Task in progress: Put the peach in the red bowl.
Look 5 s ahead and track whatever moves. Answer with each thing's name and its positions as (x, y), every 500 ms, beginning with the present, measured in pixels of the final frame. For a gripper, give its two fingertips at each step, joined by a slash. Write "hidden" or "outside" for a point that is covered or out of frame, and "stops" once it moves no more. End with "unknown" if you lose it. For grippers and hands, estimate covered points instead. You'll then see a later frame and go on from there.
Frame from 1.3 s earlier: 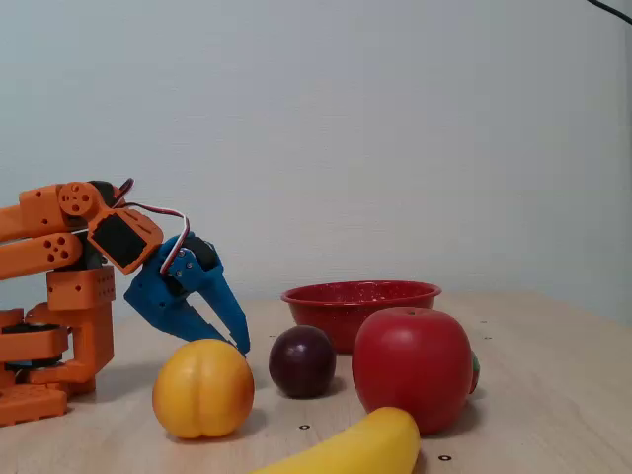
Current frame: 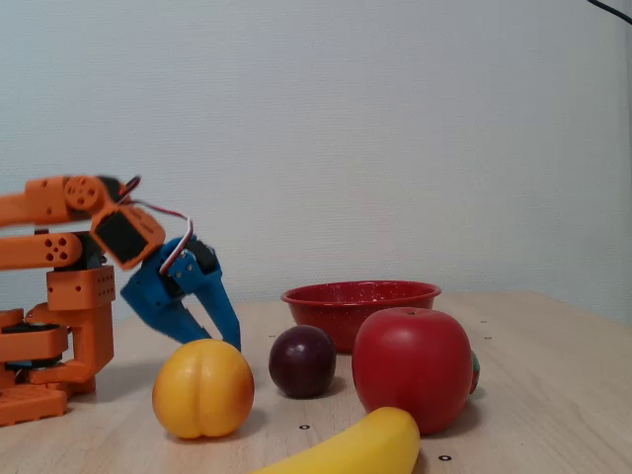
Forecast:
yellow-orange peach: (203, 389) (203, 389) (203, 389) (203, 389) (203, 389) (203, 389) (202, 389) (237, 323) (303, 200) (332, 177) (368, 273)
blue gripper: (229, 358)/(238, 351) (220, 274)/(228, 266) (152, 322)/(278, 285) (139, 354)/(267, 326) (131, 387)/(262, 365) (142, 417)/(274, 390) (144, 421)/(270, 393) (183, 354)/(301, 324) (262, 233)/(356, 193) (309, 206)/(365, 165) (335, 279)/(395, 248)

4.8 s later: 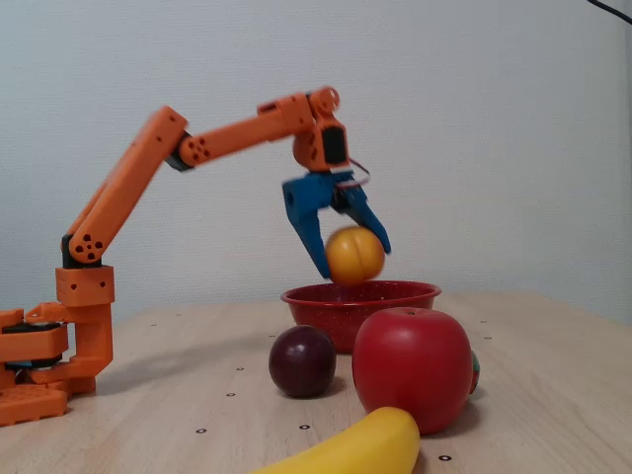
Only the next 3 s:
yellow-orange peach: (354, 256) (387, 298) (375, 311) (366, 313) stops
blue gripper: (327, 277)/(389, 253) (347, 281)/(405, 240) (350, 224)/(380, 202) (293, 198)/(303, 189) (228, 265)/(236, 257) (215, 362)/(221, 353) (214, 380)/(220, 371)

